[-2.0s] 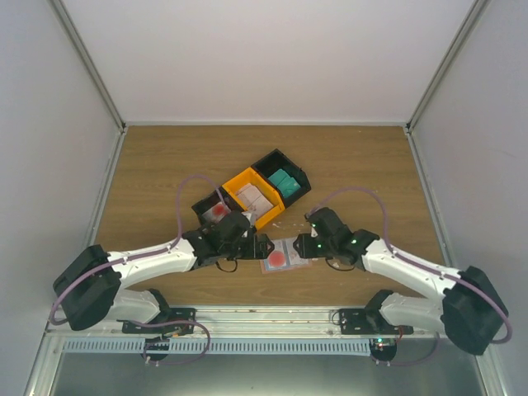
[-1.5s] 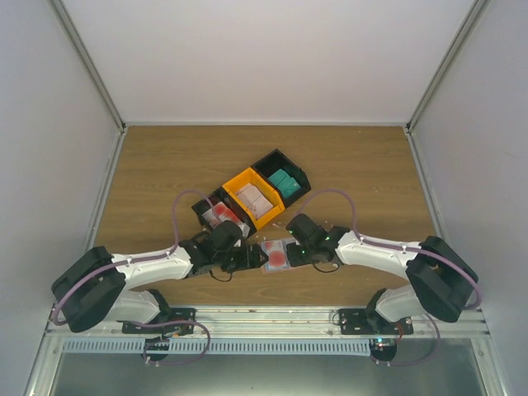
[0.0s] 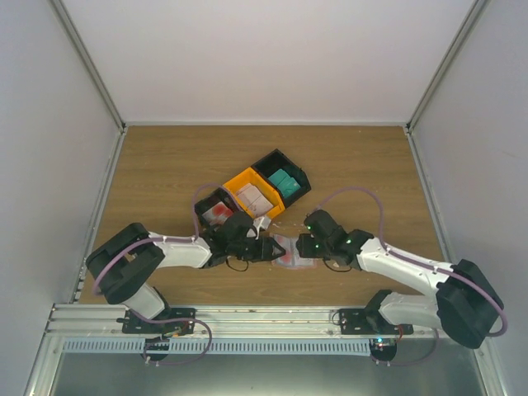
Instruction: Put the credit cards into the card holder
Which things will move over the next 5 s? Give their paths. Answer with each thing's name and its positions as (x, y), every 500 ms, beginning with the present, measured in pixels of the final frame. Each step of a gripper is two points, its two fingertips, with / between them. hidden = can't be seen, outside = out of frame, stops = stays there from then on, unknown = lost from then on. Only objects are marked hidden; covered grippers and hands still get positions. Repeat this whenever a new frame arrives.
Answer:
robot's left gripper: (275, 254)/(285, 252) (280, 250)/(290, 250) (288, 248)/(299, 250) (290, 253)/(298, 254) (287, 253)/(295, 253) (279, 242)/(291, 243) (273, 241)/(288, 243) stops
robot's right gripper: (297, 244)/(309, 245) (317, 250)/(326, 251) (306, 253)/(316, 253) (308, 247)/(313, 247) (312, 242)/(322, 243) (306, 240)/(312, 239) (299, 242)/(302, 243) (306, 239)/(312, 240) (311, 242)/(324, 244) (310, 237)/(316, 238) (310, 235)/(312, 236)

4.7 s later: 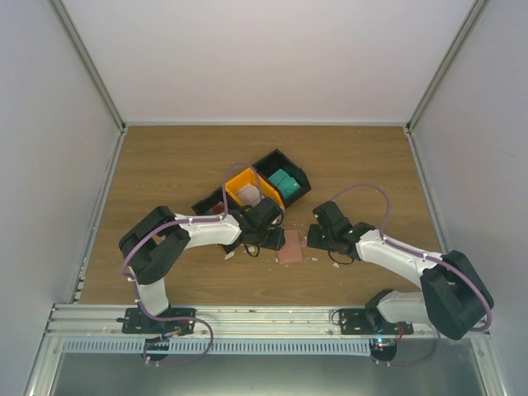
robot's right gripper: (313, 237)/(314, 237) (310, 236)/(310, 236) (304, 236)/(304, 236) (297, 240)/(297, 240) (294, 243)/(294, 243) (293, 242)/(293, 242) stops

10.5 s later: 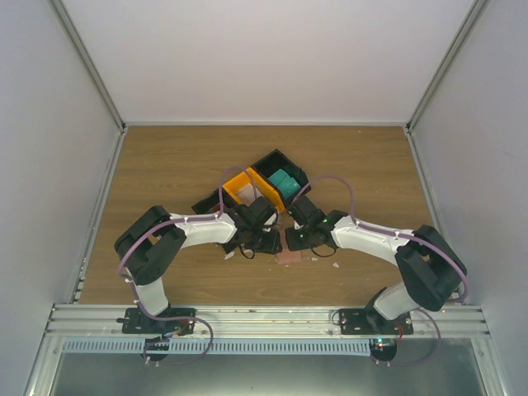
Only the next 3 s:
robot's left gripper: (272, 248)/(281, 249) (272, 248)/(280, 249) (272, 247)/(280, 248) (271, 246)/(279, 246) (263, 227)/(276, 227) (209, 188)/(239, 190) (146, 185)/(179, 184)
robot's right gripper: (289, 242)/(293, 241) (291, 243)/(292, 243) (290, 244)/(290, 244) (289, 243)/(289, 243) (291, 212)/(306, 211) (331, 184)/(368, 184) (369, 180)/(408, 187)

